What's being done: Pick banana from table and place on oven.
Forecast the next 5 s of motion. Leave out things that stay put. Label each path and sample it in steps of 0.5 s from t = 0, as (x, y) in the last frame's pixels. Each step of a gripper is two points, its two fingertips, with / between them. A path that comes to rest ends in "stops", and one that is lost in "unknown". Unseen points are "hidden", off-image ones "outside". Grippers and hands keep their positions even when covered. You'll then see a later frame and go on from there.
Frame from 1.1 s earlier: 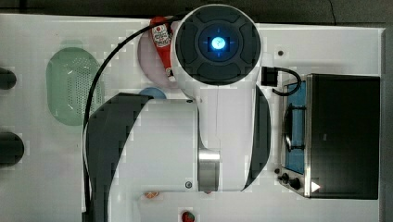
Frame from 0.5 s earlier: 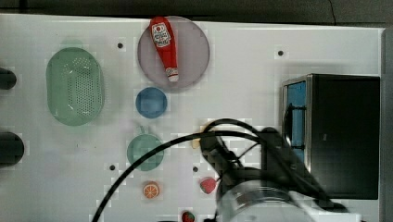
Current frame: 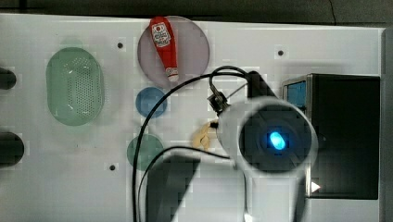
yellow peeled toy banana: (204, 137) (204, 137) (204, 137) (204, 137) (205, 138) (206, 142) (212, 144) (239, 139) hidden hidden hidden
gripper: (245, 140)/(221, 109) (224, 147)/(207, 124) (221, 135)/(204, 115) (217, 142)/(205, 127) (211, 135)/(204, 127) (213, 136)/(205, 126) (230, 135)/(220, 123) (300, 132)/(290, 117) (361, 146)/(351, 135) (370, 160)/(350, 143) (373, 145)/(342, 126)

